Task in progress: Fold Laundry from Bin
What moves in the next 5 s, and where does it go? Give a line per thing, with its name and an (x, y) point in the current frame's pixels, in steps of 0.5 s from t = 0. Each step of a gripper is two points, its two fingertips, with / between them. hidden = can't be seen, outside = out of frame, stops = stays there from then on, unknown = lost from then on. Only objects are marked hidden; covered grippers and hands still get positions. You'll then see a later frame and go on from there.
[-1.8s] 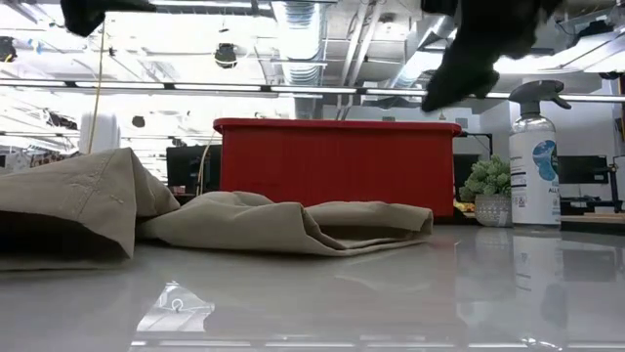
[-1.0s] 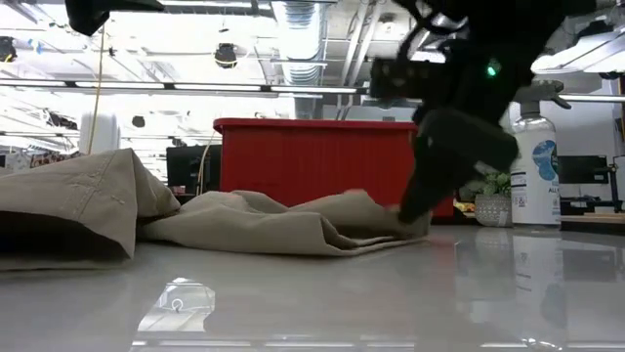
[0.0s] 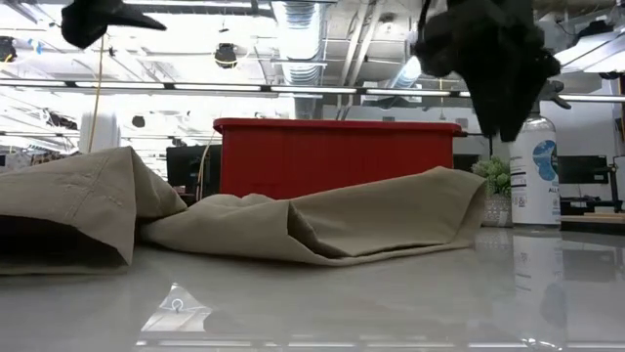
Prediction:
khaki shorts: (210, 213) (210, 213) (210, 213) (210, 213) (227, 220) (244, 227) (244, 227) (250, 231) (286, 251) (312, 262) (312, 261)
robot's left gripper: (171, 27)/outside (175, 54)/(188, 14) (176, 51)/(189, 10) (176, 51)/(189, 10) (175, 51)/(189, 10) (173, 53)/(186, 12) (118, 139)/(140, 127) (71, 215)/(80, 219) (143, 184)/(143, 183) (252, 115)/(252, 115) (234, 199)/(234, 199)
robot's right gripper: (488, 135)/(507, 141) (325, 155)/(345, 166) (316, 205)/(335, 210) (314, 221)/(327, 225) (340, 226)/(341, 226) (368, 212)/(375, 211) (384, 111)/(395, 118) (396, 110)/(403, 117) (473, 177)/(474, 177) (458, 165)/(460, 165) (480, 163)/(482, 163)

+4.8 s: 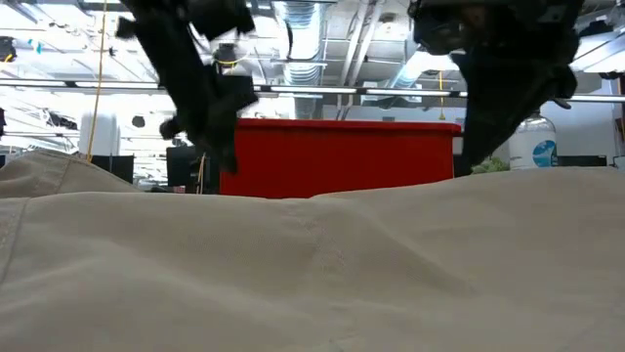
khaki shorts: (312, 262) (310, 259) (308, 256) (302, 250) (298, 246) (298, 246) (298, 252) (298, 254) (298, 254) (293, 248) (293, 246)
robot's left gripper: (236, 176)/(236, 176) (203, 228)/(203, 228) (159, 226)/(159, 226) (171, 221)/(171, 221) (207, 189)/(207, 189) (183, 183)/(183, 183) (191, 186)/(191, 186) (188, 188)/(188, 188) (202, 222)/(202, 222) (160, 250)/(160, 250) (175, 242)/(175, 242)
robot's right gripper: (470, 164)/(471, 164) (485, 164)/(486, 164) (471, 203)/(472, 203) (445, 227)/(446, 226) (409, 201)/(410, 200) (475, 194)/(476, 194) (497, 249)/(497, 248) (468, 222)/(468, 222) (483, 99)/(484, 100) (505, 131)/(506, 131) (508, 195)/(509, 195)

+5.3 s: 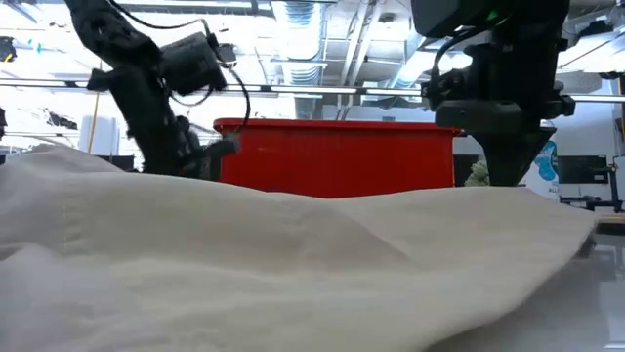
khaki shorts: (269, 259) (269, 259) (269, 259) (287, 257) (305, 255) (321, 243) (336, 225) (342, 217) stops
robot's left gripper: (208, 218)/(208, 218) (258, 171)/(258, 171) (249, 223)/(249, 223) (199, 214)/(199, 214) (206, 118)/(206, 118) (181, 41)/(181, 41) (164, 31)/(164, 31) outside outside outside outside
robot's right gripper: (506, 197)/(507, 197) (534, 198)/(535, 198) (598, 201)/(599, 201) (548, 189)/(549, 189) (430, 153)/(430, 154) (427, 281)/(427, 281) (567, 159)/(567, 160) outside outside outside outside

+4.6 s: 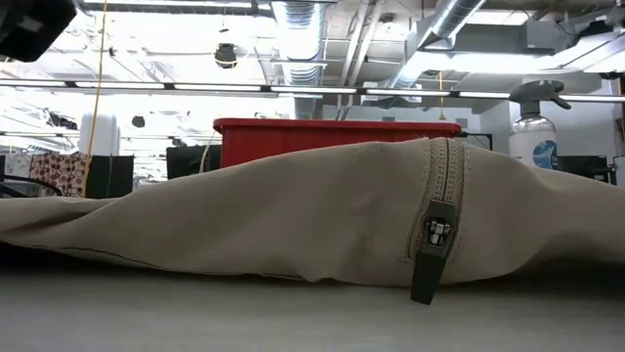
khaki shorts: (342, 217) (341, 217) (340, 217) (340, 217) (342, 214) (347, 217) (345, 216) (344, 215) (347, 207) (330, 149) (306, 142)
robot's left gripper: outside outside outside outside outside outside outside outside outside outside (101, 45)/(101, 45)
robot's right gripper: outside outside outside outside outside outside outside outside outside (606, 22)/(605, 23) (442, 58)/(442, 58)

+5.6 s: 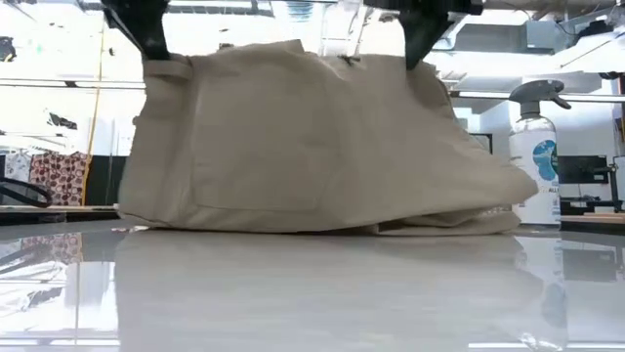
khaki shorts: (308, 149) (316, 164) (320, 176) (316, 187) (316, 192) (320, 207) (322, 213) stops
robot's left gripper: (172, 75)/(172, 75) (205, 104)/(205, 104) (212, 137)/(212, 137) (207, 147)/(207, 147) (204, 160)/(204, 160) (211, 164)/(218, 166) (242, 144)/(250, 137) (263, 158)/(263, 154) (271, 154)/(270, 150) (273, 178)/(271, 176) (273, 202)/(271, 201)
robot's right gripper: (413, 72)/(413, 72) (414, 97)/(415, 97) (408, 125)/(408, 125) (410, 149)/(411, 149) (409, 153)/(409, 153) (405, 156)/(412, 151) (396, 136)/(398, 136) (383, 145)/(377, 144) (358, 196)/(361, 186) (345, 197)/(352, 189) (349, 219)/(354, 210)

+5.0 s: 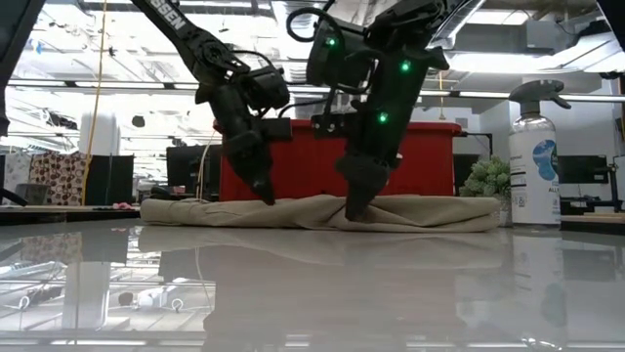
robot's left gripper: (273, 202)/(271, 201) (275, 200)/(273, 200) (271, 213)/(270, 212) (270, 215)/(269, 214) (271, 215)/(270, 214) (272, 214)/(270, 214) (272, 214)/(270, 214) (274, 213)/(272, 213) (270, 213)/(269, 213) (260, 217)/(260, 216) (248, 220)/(247, 219)
robot's right gripper: (349, 219)/(354, 210) (352, 211)/(352, 211) (356, 207)/(359, 203) (350, 211)/(358, 199) (341, 205)/(347, 195) (344, 214)/(349, 205) (353, 224)/(356, 216) (356, 218)/(356, 218) (357, 224)/(357, 224) (359, 220)/(358, 218) (397, 136)/(398, 135)

